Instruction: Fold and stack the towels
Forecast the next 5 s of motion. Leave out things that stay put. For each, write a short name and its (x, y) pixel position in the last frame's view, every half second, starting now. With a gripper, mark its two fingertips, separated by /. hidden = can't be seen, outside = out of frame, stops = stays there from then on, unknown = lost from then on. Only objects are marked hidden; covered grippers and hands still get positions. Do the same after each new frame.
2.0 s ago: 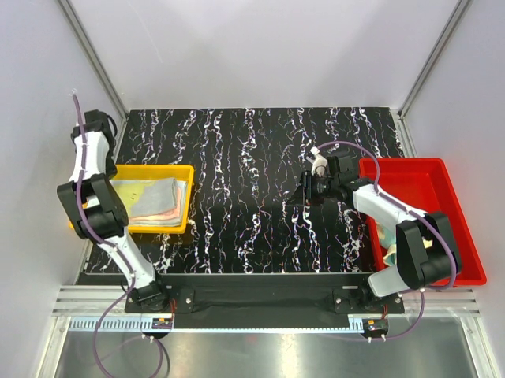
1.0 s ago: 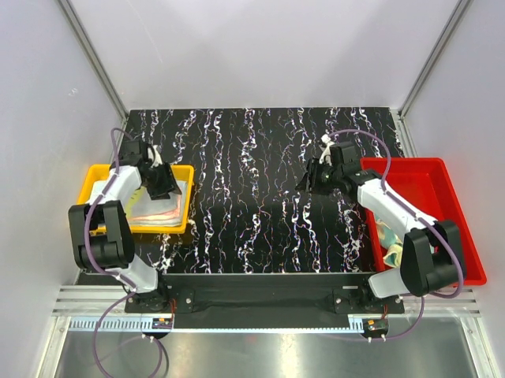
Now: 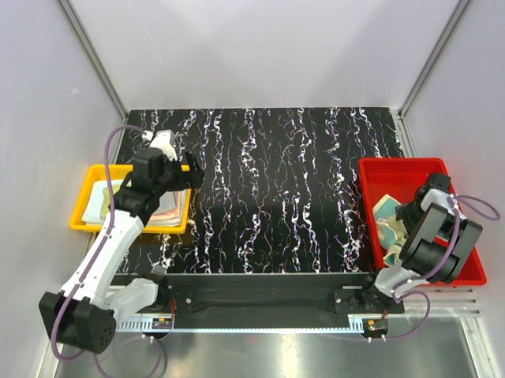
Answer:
yellow and teal hippo towel: (392, 229) (388, 201) (337, 136) (296, 217) (295, 218) (295, 218) (295, 218) (290, 218) (271, 215) (274, 217) (277, 217)
robot's left gripper: (177, 176)/(204, 173) (192, 176)/(214, 171) (188, 167)/(211, 165) (197, 177)/(218, 174) (240, 161)/(255, 160) (262, 173)/(275, 171) (269, 173)/(271, 173) (251, 172)/(251, 172) (231, 185)/(231, 185) (240, 183)/(240, 183) (245, 184)/(245, 184)
robot's right gripper: (399, 221)/(407, 237) (423, 185)/(423, 185) (314, 146)/(314, 146) (292, 211)/(308, 216) (311, 172)/(317, 175) (306, 180)/(313, 183) (307, 173)/(315, 176) (308, 172)/(317, 175) (279, 165)/(286, 167) (273, 175)/(273, 175) (290, 172)/(298, 174)

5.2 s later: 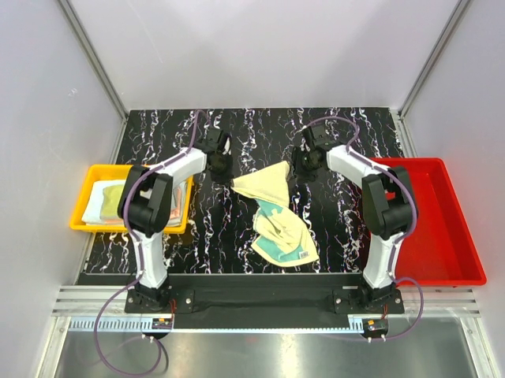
yellow and teal hippo towel: (276, 216) (272, 214) (269, 213) (269, 213) (271, 194) (286, 179) (296, 190) (277, 186) (267, 186) (266, 192) (266, 201)
robot's left gripper: (233, 184)/(233, 184) (225, 177)/(225, 177) (226, 175)/(226, 175) (228, 175)/(228, 175) (236, 157)/(236, 157) (246, 159)/(246, 159) (258, 164)/(258, 164) (242, 138)/(242, 138) (244, 133)/(244, 133) (239, 145)/(239, 145) (232, 168)/(232, 168)
robot's right gripper: (288, 179)/(297, 181) (282, 155)/(288, 156) (278, 162)/(285, 161) (281, 162)/(281, 162) (293, 155)/(293, 155) (348, 145)/(348, 145) (357, 156)/(357, 156) (312, 126)/(312, 126) (298, 127)/(298, 127) (301, 143)/(301, 143) (297, 177)/(297, 177)

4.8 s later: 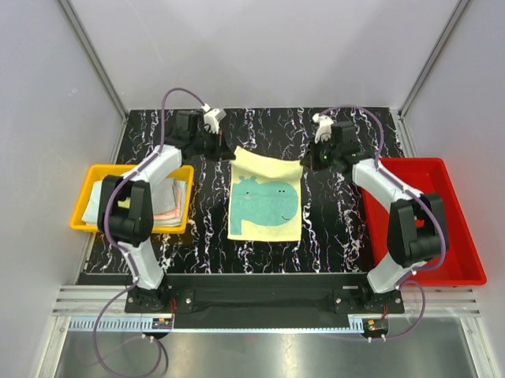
yellow and teal hippo towel: (266, 196) (265, 208) stops
robot's left gripper: (235, 157)/(235, 157) (229, 184)/(229, 184) (227, 207)/(230, 208) (232, 203)/(238, 203) (238, 210)/(243, 210) (234, 231)/(240, 232) (225, 240)/(234, 238) (229, 240)/(236, 238) (231, 241)/(238, 239) (234, 240)/(234, 240) (231, 231)/(231, 231)
robot's right gripper: (302, 163)/(302, 163) (301, 193)/(301, 193) (302, 211)/(305, 211) (300, 212)/(304, 212) (298, 210)/(302, 211) (305, 226)/(310, 227) (307, 230)/(312, 233) (304, 232)/(309, 235) (300, 231)/(306, 234) stops

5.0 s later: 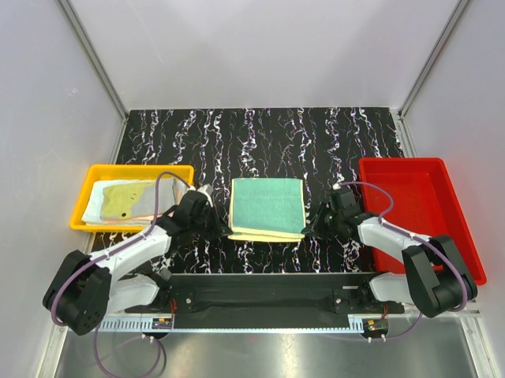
yellow and teal hippo towel: (267, 210) (266, 206) (265, 194) (266, 191) (265, 199) (265, 206) (267, 210) (268, 215) (268, 216) (269, 219) (270, 220)
robot's left gripper: (231, 231)/(231, 231) (228, 213)/(228, 213) (232, 151)/(232, 151) (241, 137)/(241, 137) (233, 173)/(233, 173) (232, 214)/(232, 214) (232, 218)/(232, 218) (232, 236)/(232, 236) (232, 228)/(232, 228) (230, 246)/(230, 246) (228, 247)/(229, 247)
robot's right gripper: (303, 232)/(303, 232) (298, 206)/(298, 206) (289, 145)/(289, 145) (299, 130)/(299, 130) (300, 174)/(300, 174) (295, 209)/(295, 209) (299, 211)/(299, 211) (304, 230)/(304, 230) (303, 222)/(303, 222) (305, 243)/(305, 243) (302, 243)/(305, 244)

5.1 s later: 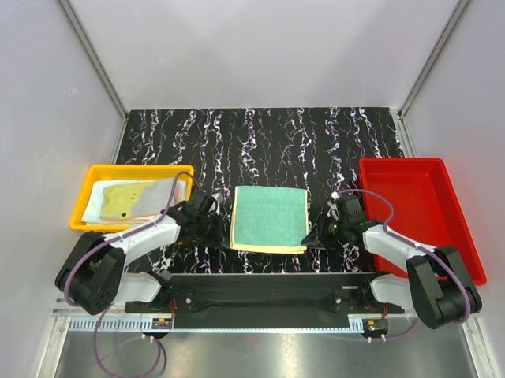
robot's left gripper: (228, 246)/(230, 246) (231, 242)/(235, 241) (234, 241)/(234, 241) (235, 234)/(235, 234) (230, 238)/(230, 238) (228, 239)/(228, 239) (227, 239)/(227, 239) (228, 239)/(228, 239) (222, 239)/(222, 239) (227, 239)/(227, 239) (226, 242)/(226, 242)
robot's right gripper: (302, 243)/(305, 244) (302, 242)/(304, 243) (303, 242)/(304, 243) (303, 241)/(304, 242) (301, 247)/(302, 247) (298, 245)/(302, 247) (301, 239)/(304, 240) (297, 245)/(299, 246) (293, 239)/(295, 240) (281, 247)/(282, 247) (284, 254)/(284, 254)

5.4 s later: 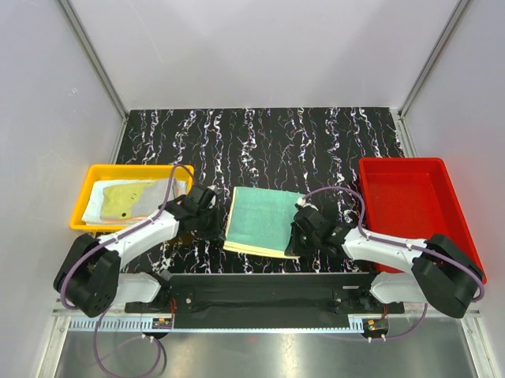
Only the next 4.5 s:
yellow and teal hippo towel: (264, 223) (264, 223) (265, 221) (265, 220) (265, 220) (265, 220) (265, 220) (265, 220) (266, 218) (269, 204)
robot's left gripper: (224, 238)/(224, 238) (224, 242)/(224, 242) (225, 242)/(225, 242) (225, 240)/(226, 240) (222, 184)/(231, 184) (235, 181)/(242, 185) (231, 186)/(237, 189) (234, 187)/(235, 188) (234, 187)/(234, 187) (234, 173)/(234, 173)
robot's right gripper: (286, 253)/(286, 253) (269, 214)/(269, 214) (234, 193)/(234, 193) (235, 188)/(235, 188) (266, 166)/(271, 165) (294, 187)/(304, 187) (298, 191)/(304, 191) (298, 192)/(302, 192) (302, 193)/(302, 193) (306, 178)/(306, 178)

